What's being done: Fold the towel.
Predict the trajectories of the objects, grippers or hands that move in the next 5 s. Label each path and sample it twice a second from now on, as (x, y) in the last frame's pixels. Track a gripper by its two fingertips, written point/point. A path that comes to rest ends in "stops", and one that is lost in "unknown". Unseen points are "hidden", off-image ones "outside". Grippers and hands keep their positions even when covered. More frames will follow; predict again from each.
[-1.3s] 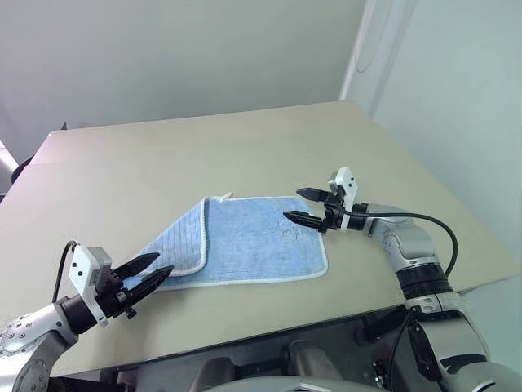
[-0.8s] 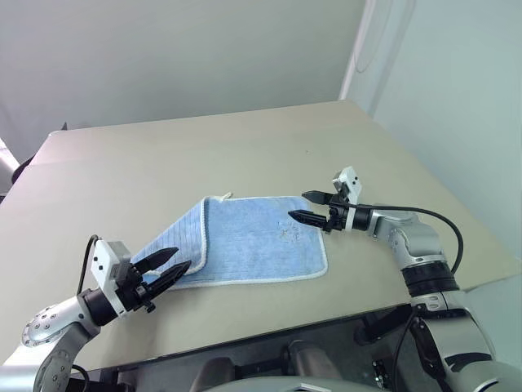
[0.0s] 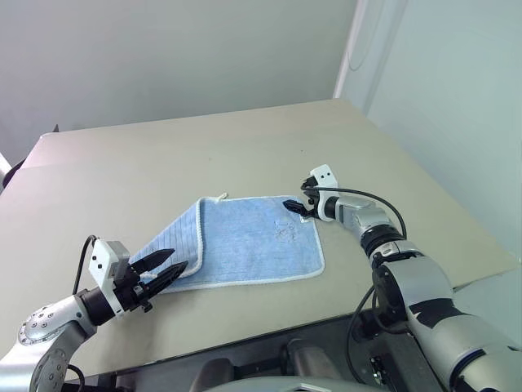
light blue towel: (231, 244) (231, 244) (231, 244) (231, 244) (231, 244) (226, 228) (214, 189) (225, 171) (231, 211) (230, 241) (233, 240)
left gripper: (175, 250)/(188, 261) (181, 250)/(194, 262) (187, 250)/(199, 262) (193, 252)/(205, 265) (195, 255)/(200, 260) (173, 228)/(175, 231) (116, 160)/(118, 162) (104, 161)/(106, 163) (108, 222)/(109, 223) (108, 243)/(110, 245) (122, 231)/(124, 233)
right gripper: (288, 202)/(283, 203) (289, 203)/(285, 203) (291, 204)/(287, 203) (292, 205)/(289, 203) (292, 204)/(290, 203) (296, 187)/(294, 186) (305, 145)/(302, 145) (318, 137)/(315, 137) (330, 199)/(326, 200) (334, 228)/(331, 229) (332, 216)/(330, 218)

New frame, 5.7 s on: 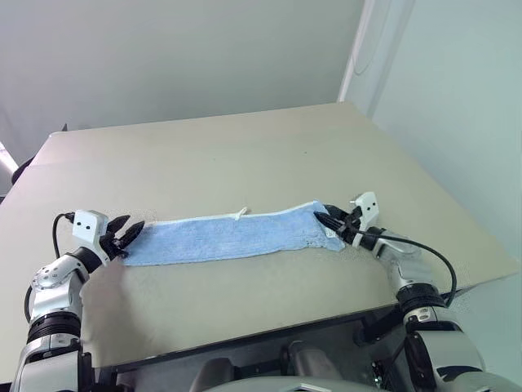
light blue towel: (232, 236) (234, 237) (231, 237) (223, 237) (209, 240) (207, 240) (222, 236) (220, 240) (216, 239) (208, 243) (208, 242)
left gripper: (130, 216)/(145, 221) (115, 191)/(142, 203) (160, 212)/(180, 230) (188, 224)/(204, 246) (187, 222)/(202, 244) (184, 222)/(200, 244) (176, 223)/(193, 244) (169, 225)/(187, 246) (168, 228)/(186, 248) stops
right gripper: (324, 205)/(314, 212) (346, 205)/(342, 201) (350, 231)/(342, 221) (341, 245)/(331, 232) (314, 239)/(306, 227) (311, 229)/(309, 227) (327, 217)/(325, 215) (303, 217)/(301, 219) (240, 233)/(238, 234) (223, 243)/(221, 250) (252, 206)/(249, 229)

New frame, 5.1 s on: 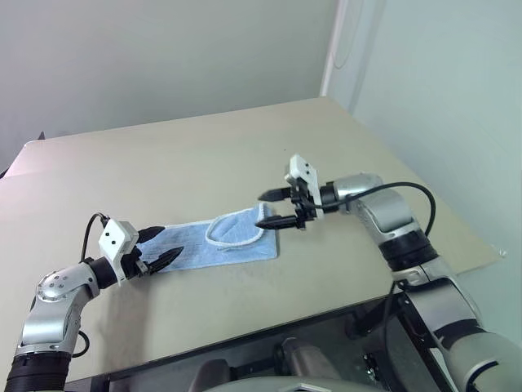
light blue towel: (208, 242) (206, 242) (207, 242) (205, 242) (203, 243) (201, 244) stops
left gripper: (165, 228)/(184, 247) (166, 225)/(185, 244) (166, 226)/(185, 246) (161, 229)/(181, 248) (156, 234)/(176, 252) (152, 235)/(173, 253) (142, 235)/(163, 250) (113, 241)/(137, 246) (103, 260)/(127, 260) (135, 264)/(139, 261) (155, 258)/(157, 255)
right gripper: (258, 198)/(254, 225) (255, 226)/(250, 251) (223, 206)/(217, 230) (220, 225)/(216, 243) (210, 234)/(208, 243) (200, 239)/(197, 249) (201, 235)/(197, 252) (214, 212)/(206, 229) (229, 217)/(220, 232) (242, 213)/(232, 227) (253, 214)/(243, 227)

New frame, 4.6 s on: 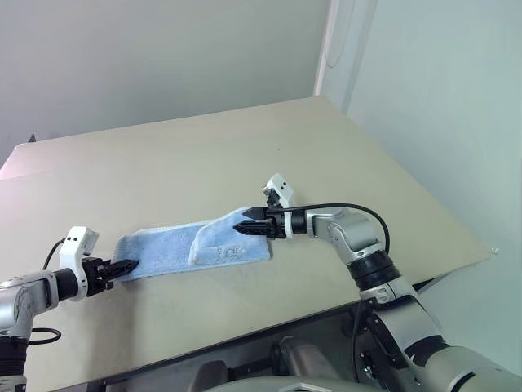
light blue towel: (197, 244) (199, 244) (201, 243) (208, 243) (211, 243) (208, 244) (209, 245) (206, 246) (203, 246) (197, 247) (194, 243)
left gripper: (137, 264)/(139, 261) (160, 256)/(161, 254) (183, 248)/(184, 246) (213, 244)/(215, 243) (226, 232)/(230, 234) (207, 207)/(217, 216) (225, 225)/(234, 240) (211, 227)/(222, 242) (187, 222)/(199, 236) (175, 222)/(187, 235) (173, 224)/(186, 236)
right gripper: (242, 213)/(232, 227) (256, 214)/(246, 227) (269, 215)/(259, 227) (278, 215)/(268, 227) (281, 214)/(271, 226) (275, 212)/(265, 220) (269, 216)/(254, 226) (254, 229)/(240, 234) (237, 243)/(227, 241) (220, 249)/(212, 245) (213, 239)/(209, 238)

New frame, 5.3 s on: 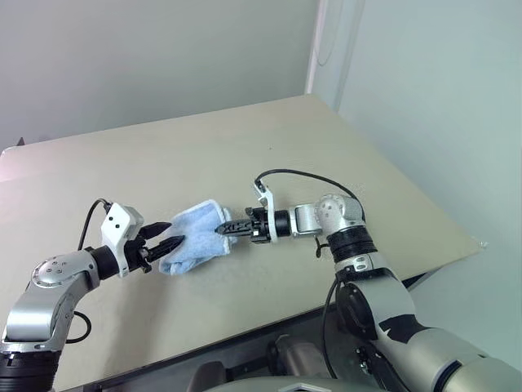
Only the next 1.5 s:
light blue towel: (197, 238) (248, 173) (266, 197) (268, 198)
left gripper: (172, 224)/(185, 236) (166, 223)/(180, 234) (160, 222)/(174, 233) (158, 224)/(173, 235)
right gripper: (218, 232)/(214, 230) (264, 173)/(261, 171) (287, 208)/(282, 205) (300, 210)/(285, 201)

